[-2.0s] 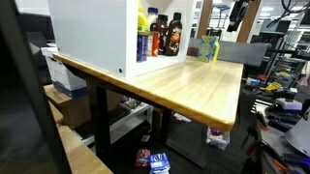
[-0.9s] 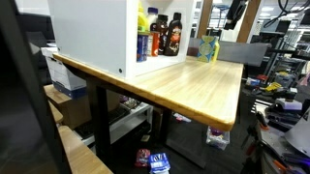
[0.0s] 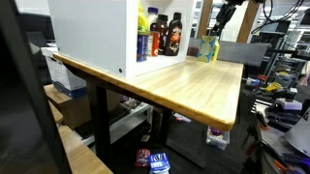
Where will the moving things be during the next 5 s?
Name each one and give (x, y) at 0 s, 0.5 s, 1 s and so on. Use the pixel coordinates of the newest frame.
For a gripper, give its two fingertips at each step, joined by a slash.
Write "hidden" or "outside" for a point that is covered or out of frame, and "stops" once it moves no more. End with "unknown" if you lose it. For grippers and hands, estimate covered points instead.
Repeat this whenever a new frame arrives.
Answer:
blue waffle box: (206, 49) (206, 49) (206, 49) (206, 49) (207, 49) (213, 48) (219, 44) (219, 41) (214, 40) (204, 39) (193, 37)
gripper: (220, 30)/(215, 31) (221, 36)/(216, 37) (219, 40)/(213, 41) (215, 43)/(210, 44) (211, 45)/(208, 45) (218, 45)/(216, 45) (226, 39)/(225, 39) (224, 36)/(224, 35) (219, 34)/(219, 33) (211, 34)/(211, 33) (199, 33)/(198, 32)

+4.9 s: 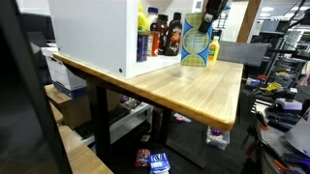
blue waffle box: (197, 40) (183, 31) (173, 24) (168, 23) (164, 27) (160, 32) (158, 35) (157, 34) (156, 34) (155, 32) (153, 30)
gripper: (203, 34)/(202, 33) (190, 27)/(188, 26) (180, 16)/(178, 14) (175, 17)/(171, 16) (168, 21)/(164, 20) (164, 28)/(160, 27) (163, 30)/(159, 29) (162, 30)/(158, 29) (162, 28)/(158, 28) (160, 26)/(156, 25) (159, 23)/(155, 22)

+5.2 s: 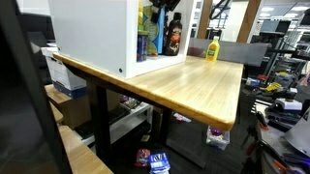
blue waffle box: (153, 30) (153, 31) (151, 29) (147, 27) (146, 26) (154, 32) (161, 32) (169, 31) (172, 31) (167, 33) (162, 34)
small orange box: (152, 44) (152, 44) (152, 44) (152, 44) (152, 44) (153, 44) (158, 44) (162, 45) stops
gripper: (159, 24)/(154, 23) (159, 26)/(155, 24) (156, 23)/(152, 22) (154, 21)/(149, 19) (152, 20)/(148, 19) (158, 26)/(154, 26) (172, 28)/(168, 27) (177, 25)/(174, 24) (179, 25)/(175, 24) (171, 29)/(168, 27) (166, 31)/(162, 29)

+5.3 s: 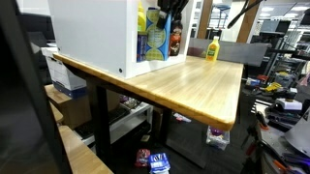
blue waffle box: (158, 35) (155, 35) (152, 36) (150, 36) (148, 35) (148, 36) (148, 37) (149, 37) (154, 38) (168, 63) (175, 76)
gripper: (164, 29)/(160, 28) (161, 28)/(158, 28) (159, 29)/(156, 29) (156, 29)/(152, 28) (154, 28)/(150, 27) (153, 31)/(149, 30) (153, 31)/(149, 30) (153, 31)/(148, 30) (155, 30)/(144, 27) (157, 25)/(139, 19) (158, 24)/(139, 18)

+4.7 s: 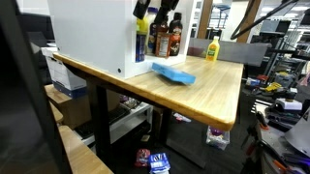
blue waffle box: (173, 73) (176, 77) (176, 77) (176, 77) (176, 77) (176, 77) (176, 77) (176, 77) (176, 77) (177, 77) (179, 77)
gripper: (157, 24)/(139, 18) (164, 28)/(146, 25) (190, 41)/(175, 45) (196, 56)/(181, 60) (195, 62)/(177, 63) (189, 65)/(170, 65) (185, 72)/(166, 72) (187, 69)/(167, 73) (190, 68)/(169, 71) (193, 72)/(173, 76) (196, 76)/(175, 80)

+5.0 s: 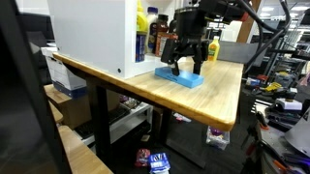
blue waffle box: (179, 77) (180, 77) (181, 77) (182, 76) (187, 71) (194, 74) stops
gripper: (196, 76)/(175, 80) (200, 82)/(179, 87) (201, 83)/(182, 89) (196, 77)/(183, 83) (202, 67)/(191, 73) (219, 51)/(210, 61) (212, 43)/(211, 52) (213, 44)/(217, 51) (217, 48)/(211, 57) (221, 57)/(212, 67) (224, 66)/(213, 74)

